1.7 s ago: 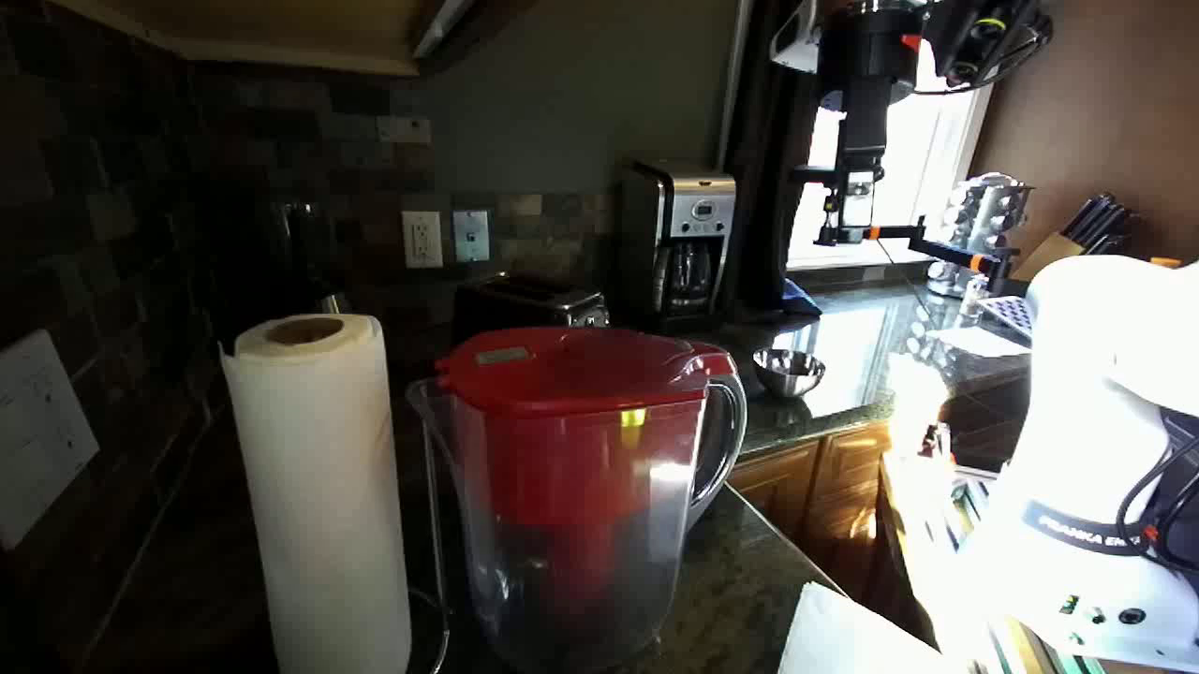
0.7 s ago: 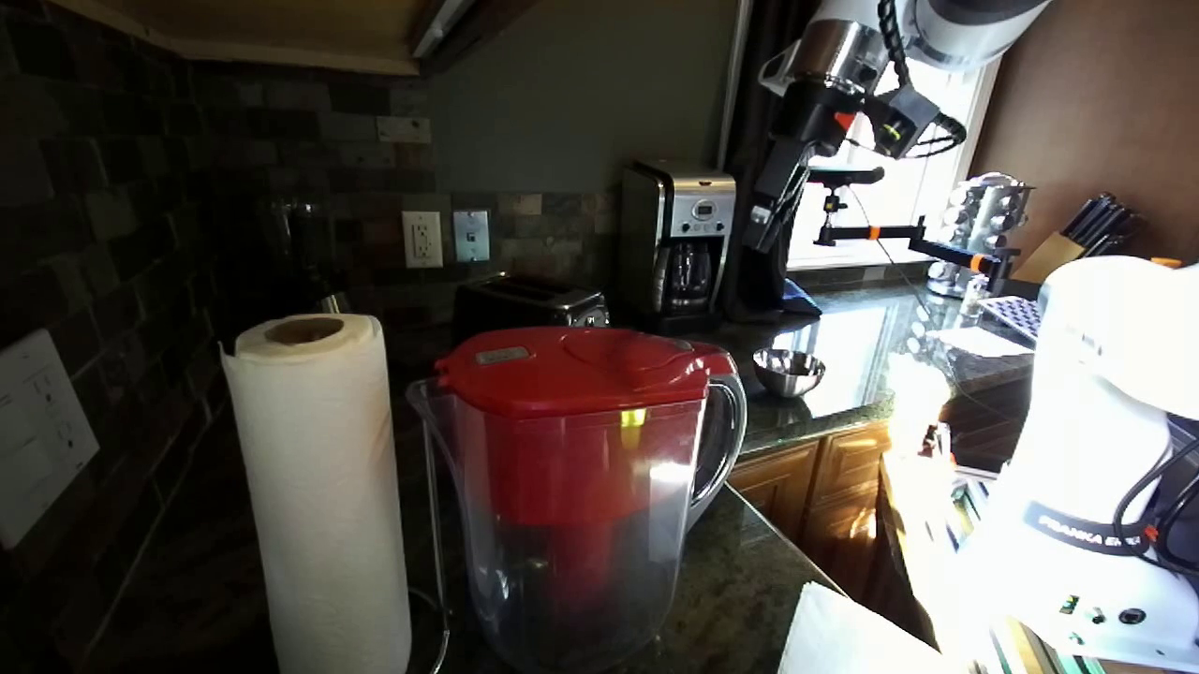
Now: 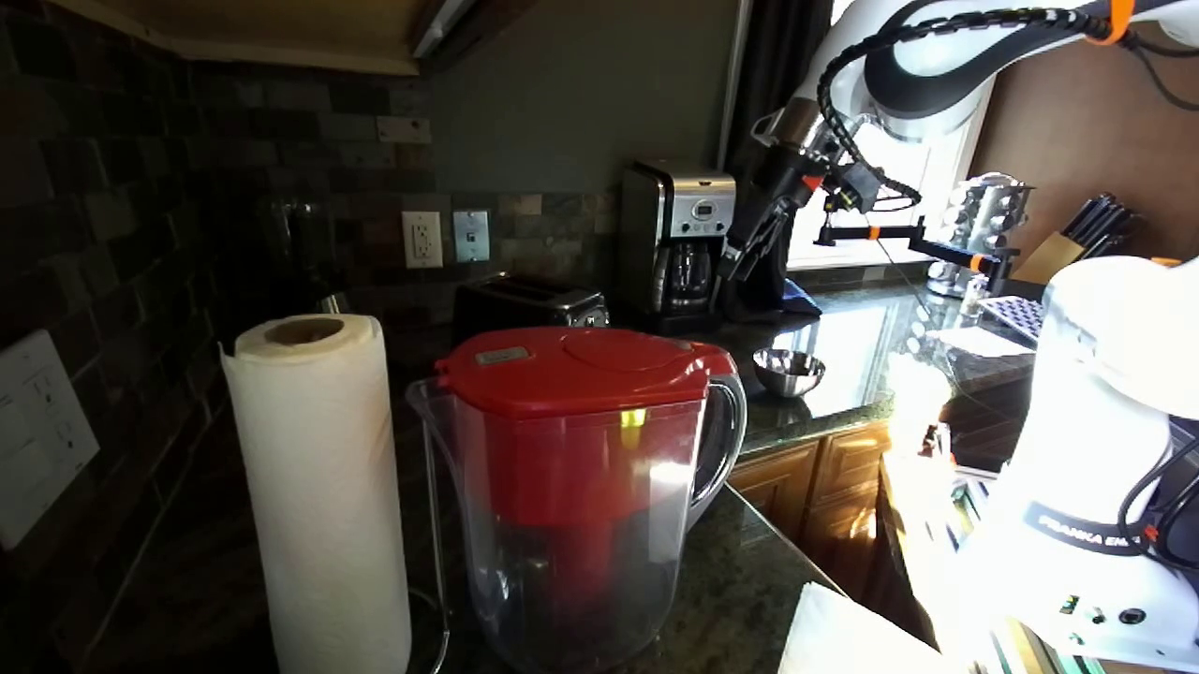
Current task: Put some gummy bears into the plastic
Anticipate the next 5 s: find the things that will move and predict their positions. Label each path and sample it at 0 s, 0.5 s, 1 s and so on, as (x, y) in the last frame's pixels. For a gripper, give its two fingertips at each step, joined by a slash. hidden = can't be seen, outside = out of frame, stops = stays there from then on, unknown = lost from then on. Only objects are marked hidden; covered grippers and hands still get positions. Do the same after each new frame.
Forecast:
gripper: (737, 277)/(722, 277) (740, 285)/(722, 293) (734, 324)/(713, 347) (717, 351)/(699, 378) (693, 362)/(675, 384) (668, 371)/(654, 384) (660, 378)/(652, 385) (659, 381)/(652, 388) (655, 383)/(653, 385) (659, 381)/(657, 383) (673, 380)/(671, 381)

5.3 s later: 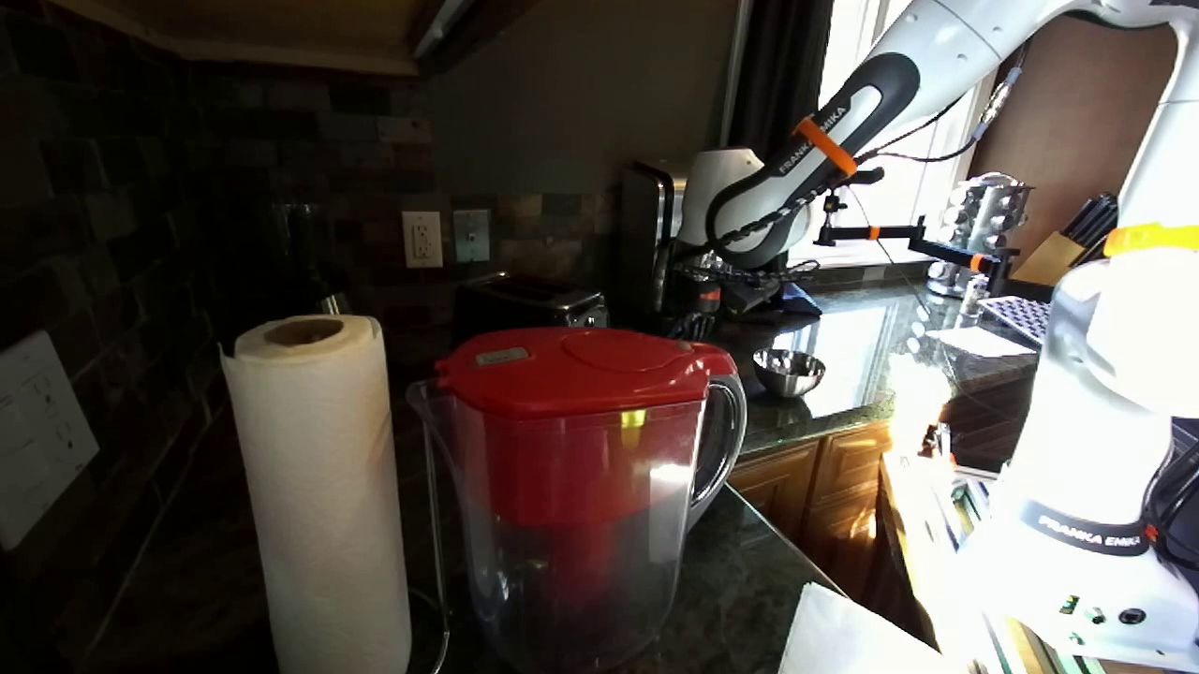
gripper: (683, 373)/(681, 375) (712, 359)/(710, 361) (749, 364)/(749, 366) (760, 350)/(760, 352) (781, 349)/(784, 357) (788, 346)/(799, 371) (789, 341)/(802, 370) (777, 330)/(779, 352) (742, 318)/(727, 333) (716, 340)/(702, 349) (694, 357)/(678, 365)

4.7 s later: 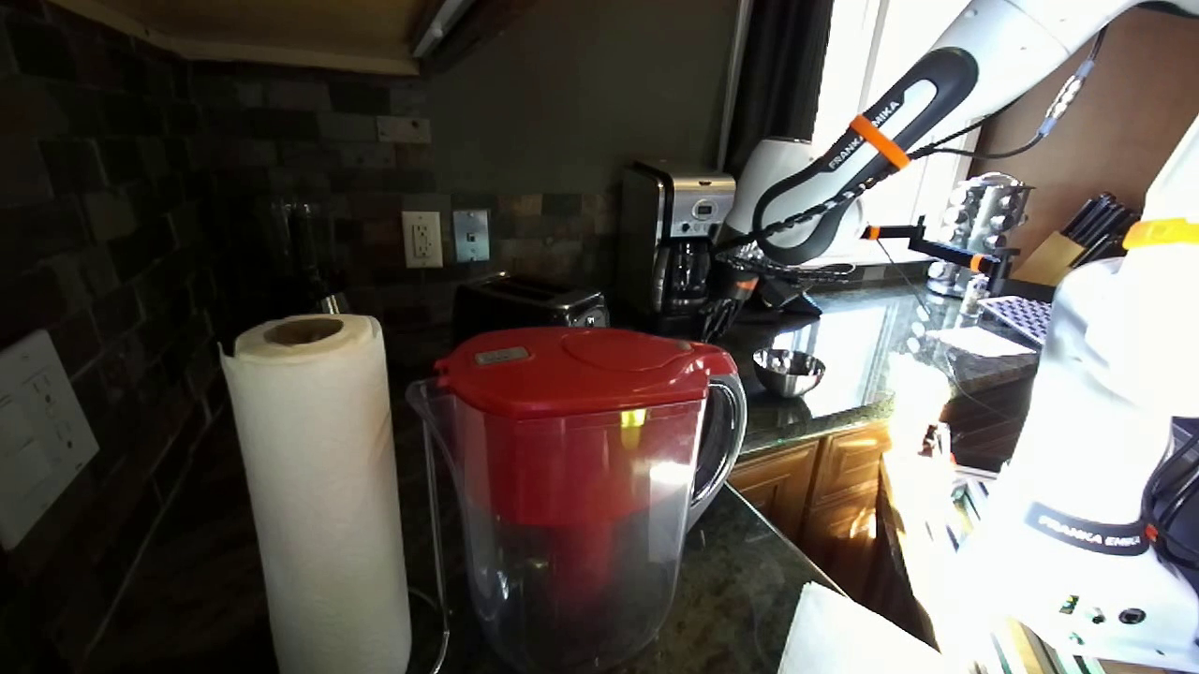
gripper: (707, 350)/(693, 358) (682, 363)/(666, 370) (664, 371)/(650, 378) (661, 374)/(649, 380) (671, 375)/(658, 384) (682, 379)/(668, 389) (678, 373)/(663, 383) (673, 370)/(658, 379) (673, 376)/(660, 384) (671, 377)/(657, 386) (663, 377)/(651, 385)

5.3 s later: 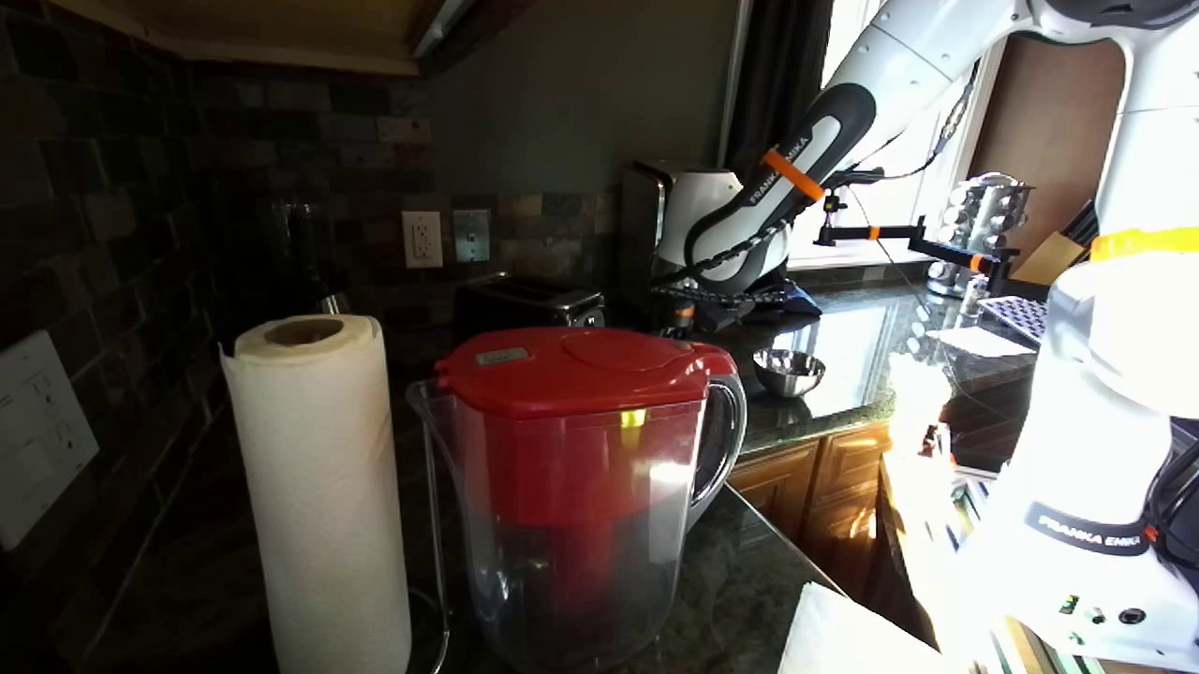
gripper: (660, 379)/(650, 386) (657, 380)/(650, 385) (656, 380)/(650, 385) (653, 382)/(651, 383) (652, 383)/(651, 384) (651, 382)/(650, 383) (652, 379)/(651, 380) (656, 369)/(655, 369) (666, 368)/(665, 368) (673, 358)/(672, 358) (702, 353)/(701, 354)

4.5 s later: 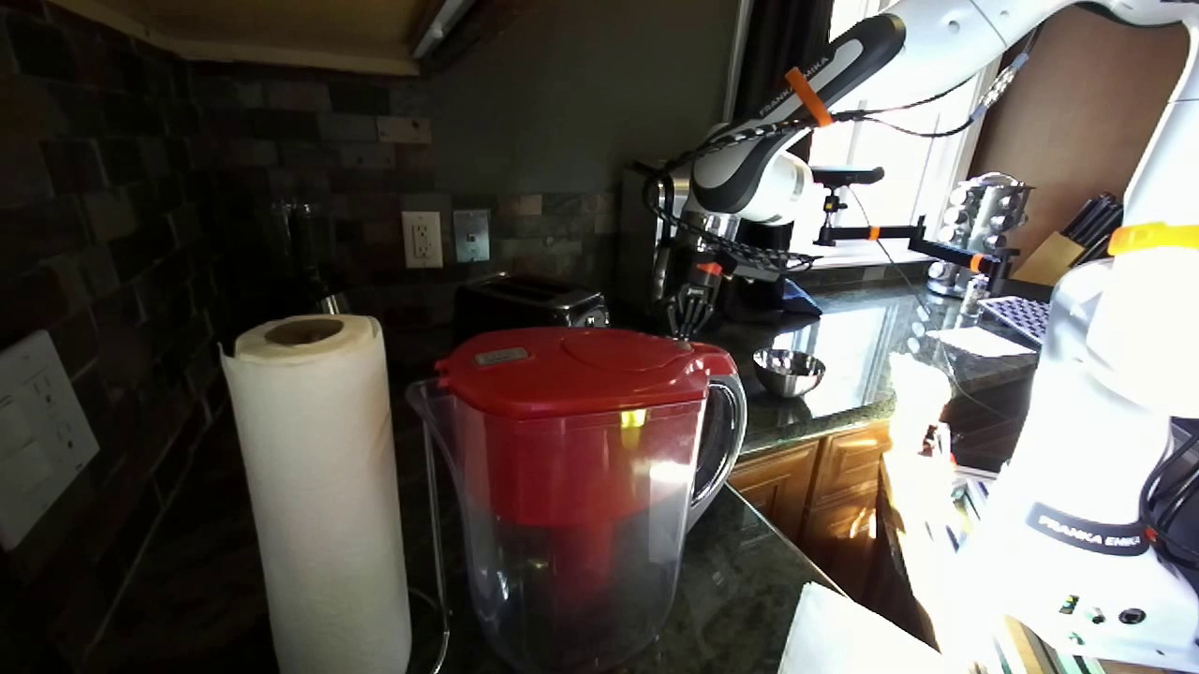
gripper: (674, 357)/(673, 358) (705, 353)/(704, 353) (758, 350)/(757, 350) (788, 346)/(787, 346) (810, 342)/(810, 343) (816, 345)/(816, 346) (811, 345)/(811, 346) (807, 342)/(804, 350) (809, 331)/(799, 354) (806, 337)/(794, 363) (797, 344)/(786, 370)

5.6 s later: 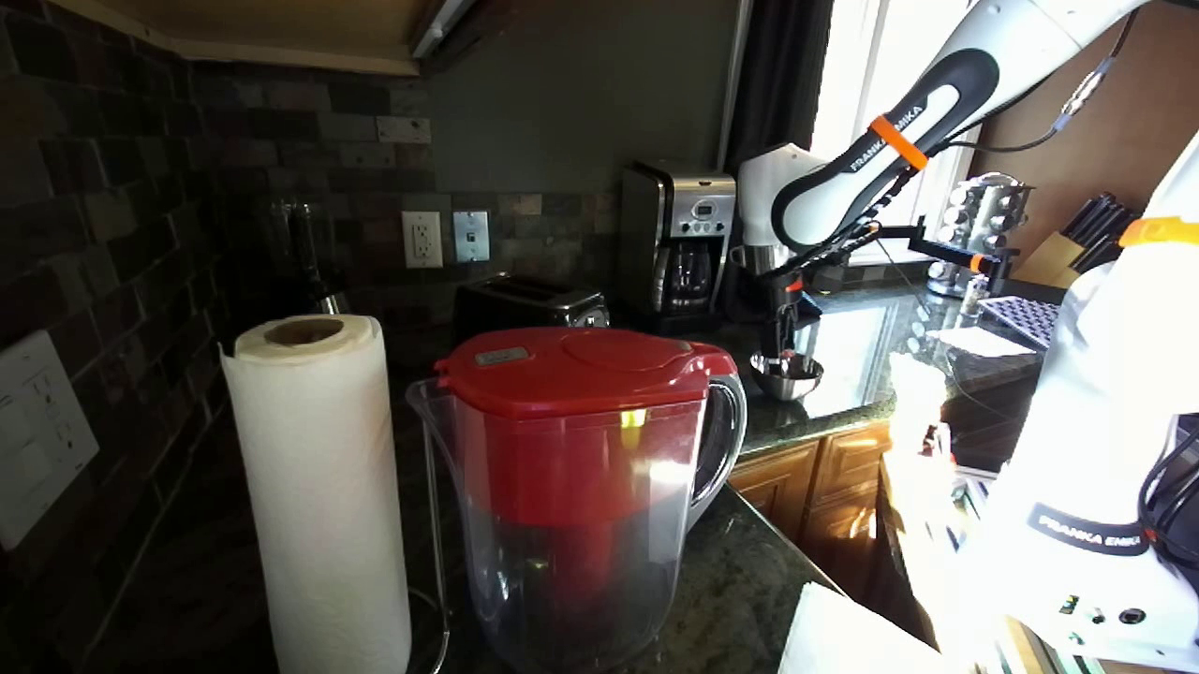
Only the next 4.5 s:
red gummy bear: (783, 365) (781, 363) (777, 368) (760, 405) stops
gripper: (788, 349)/(778, 373) (786, 345)/(775, 367) (782, 347)/(773, 367) (778, 350)/(769, 369) (782, 342)/(772, 360) (791, 341)/(784, 358) (798, 350)/(796, 365) (802, 355)/(804, 369) (798, 350)/(799, 364) (795, 348)/(795, 362)

